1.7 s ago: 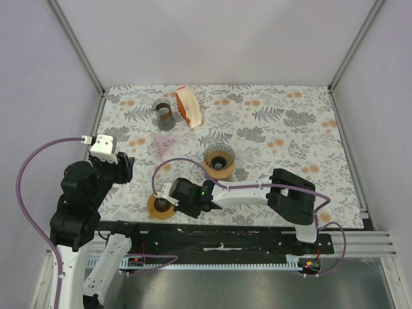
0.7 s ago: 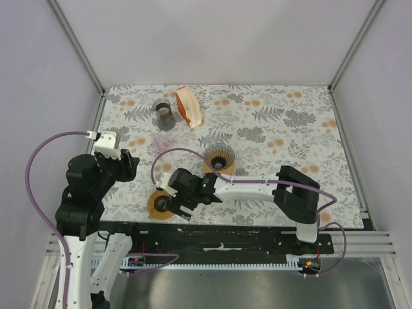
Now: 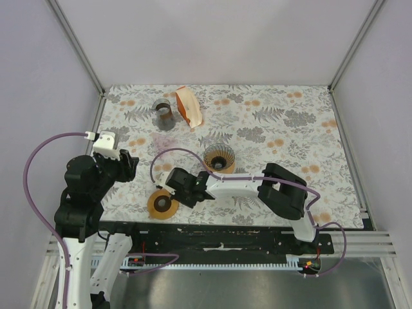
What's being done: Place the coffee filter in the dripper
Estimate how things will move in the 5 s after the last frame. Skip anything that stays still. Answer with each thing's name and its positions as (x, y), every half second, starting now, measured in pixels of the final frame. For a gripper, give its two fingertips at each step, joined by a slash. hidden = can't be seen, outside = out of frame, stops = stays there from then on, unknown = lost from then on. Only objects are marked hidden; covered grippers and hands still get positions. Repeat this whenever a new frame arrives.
white paper coffee filter: hidden hidden (200, 196) (199, 197) (197, 202) (196, 206) (197, 209) (198, 208) (203, 185) (213, 151) (218, 153)
robot's left gripper: (126, 155)/(138, 157) (126, 155)/(138, 157) (126, 155)/(138, 157) (127, 155)/(138, 157) (127, 155)/(138, 157) (127, 155)/(138, 157) (126, 155)/(138, 157) (126, 155)/(138, 157) (133, 142)/(143, 146) (176, 121)/(181, 135) (213, 125)/(211, 143)
robot's right gripper: (188, 201)/(188, 201) (183, 209)/(189, 189) (186, 201)/(192, 183) (187, 193)/(194, 175) (189, 189)/(189, 189) (190, 206)/(194, 193) (187, 216)/(193, 196) (187, 206)/(187, 206) (186, 167)/(186, 167) (198, 136)/(198, 136) (200, 145)/(200, 145)

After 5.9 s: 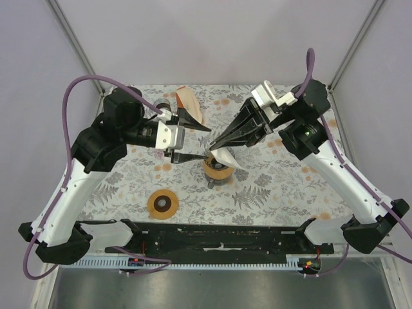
white paper coffee filter: (226, 157) (223, 156) (220, 155) (217, 154) (214, 149) (213, 143) (219, 139) stops
robot's left gripper: (211, 132)/(208, 156) (222, 143)/(219, 159) (219, 149)/(219, 149) (212, 146)/(212, 146) (209, 139)/(209, 139) stops
robot's right gripper: (210, 145)/(210, 145) (206, 142)/(206, 142) (204, 139)/(204, 139) (215, 139)/(215, 113) (226, 161)/(225, 136) (217, 156)/(217, 156) (229, 146)/(230, 141) (236, 153)/(237, 145) (230, 150)/(230, 150) (234, 142)/(234, 142) (224, 150)/(224, 135)

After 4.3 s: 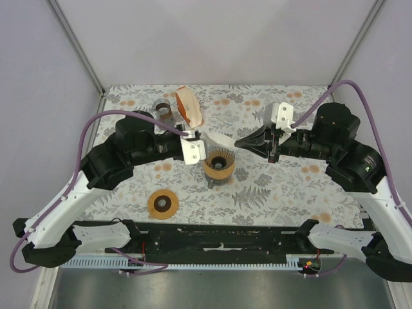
white paper coffee filter: (220, 140) (218, 141) (221, 133) (224, 135) (223, 136) (216, 130) (216, 139) (217, 148) (222, 147) stops
robot's left gripper: (208, 136)/(208, 136) (209, 137)/(209, 137) (212, 129)/(212, 129) (219, 133)/(219, 133) (222, 137)/(222, 137) (209, 123)/(215, 152) (204, 135)/(205, 156) (216, 140)/(216, 154) (224, 148)/(224, 148) (222, 144)/(222, 146) (221, 148)/(221, 148)
robot's right gripper: (235, 142)/(235, 142) (228, 147)/(229, 137) (237, 159)/(241, 130) (236, 154)/(235, 125) (238, 144)/(237, 135) (237, 134)/(237, 134) (232, 149)/(232, 149) (229, 148)/(229, 148) stops

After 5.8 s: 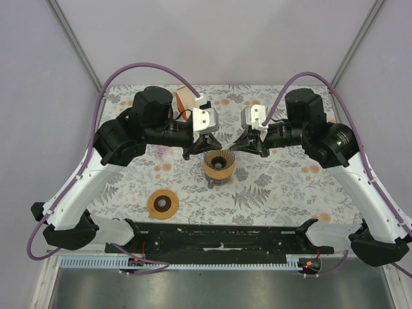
white paper coffee filter: (225, 146) (224, 141) (223, 140) (222, 141) (222, 138) (200, 142) (171, 147) (142, 152) (138, 153) (144, 150) (160, 153)
robot's left gripper: (222, 147)/(222, 147) (224, 148)/(224, 148) (220, 148)/(220, 148) (216, 127)/(217, 156) (215, 137)/(215, 137) (197, 134)/(197, 134) (124, 124)/(124, 124) (136, 153)/(136, 153) (144, 155)/(144, 155) (145, 153)/(145, 153) (152, 157)/(161, 171)
robot's right gripper: (229, 147)/(229, 147) (229, 139)/(229, 139) (234, 130)/(234, 130) (234, 143)/(234, 143) (234, 134)/(234, 134) (234, 135)/(246, 111) (220, 136)/(234, 124) (177, 148)/(190, 139) (156, 156)/(169, 149) (150, 148)/(155, 146) (167, 142)/(167, 142)

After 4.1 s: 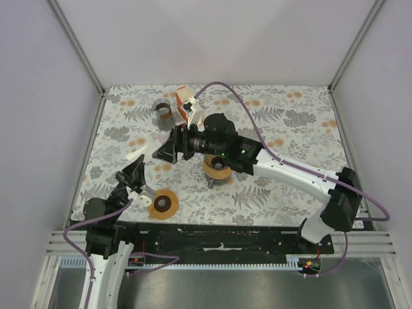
white paper coffee filter: (138, 153) (145, 149) (165, 156) (190, 168) (196, 175) (197, 178) (200, 172) (203, 164) (204, 160) stops
robot's left gripper: (145, 155)/(145, 155) (146, 154)/(146, 154) (153, 157)/(162, 174) (166, 150)/(171, 171) (195, 155)/(193, 181) (197, 172)/(196, 174) (193, 169)/(193, 169) (201, 158)/(201, 158) (201, 156)/(201, 156) stops
robot's right gripper: (154, 155)/(167, 148) (152, 147)/(153, 147) (173, 142)/(173, 142) (199, 172)/(199, 172) (199, 173)/(199, 173) (200, 178)/(200, 178) (230, 177)/(232, 158) (219, 181)/(220, 167) (224, 174)/(226, 157) (219, 175)/(220, 164) (223, 175)/(224, 162)

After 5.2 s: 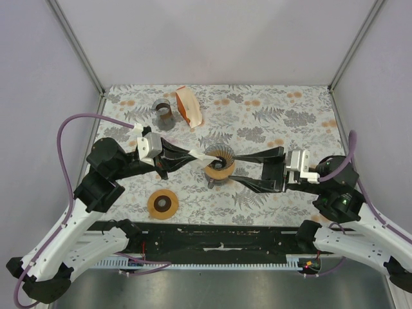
white paper coffee filter: (203, 158) (203, 158) (203, 158) (203, 157) (204, 156) (206, 148) (210, 123) (216, 112) (207, 118) (209, 116) (210, 115)
robot's left gripper: (199, 155)/(199, 155) (199, 155)/(199, 155) (199, 154)/(199, 154) (199, 154)/(199, 154) (200, 154)/(200, 154) (200, 155)/(200, 155) (186, 130)/(194, 147) (190, 115)/(195, 129) (230, 135)/(231, 142) (219, 121)/(221, 127) (219, 120)/(222, 129)
robot's right gripper: (228, 174)/(230, 156) (219, 173)/(220, 160) (217, 172)/(218, 163) (216, 171)/(217, 162) (213, 167)/(214, 158) (210, 157)/(210, 157) (227, 125)/(227, 125) (228, 113)/(228, 113) (222, 120)/(222, 120) stops

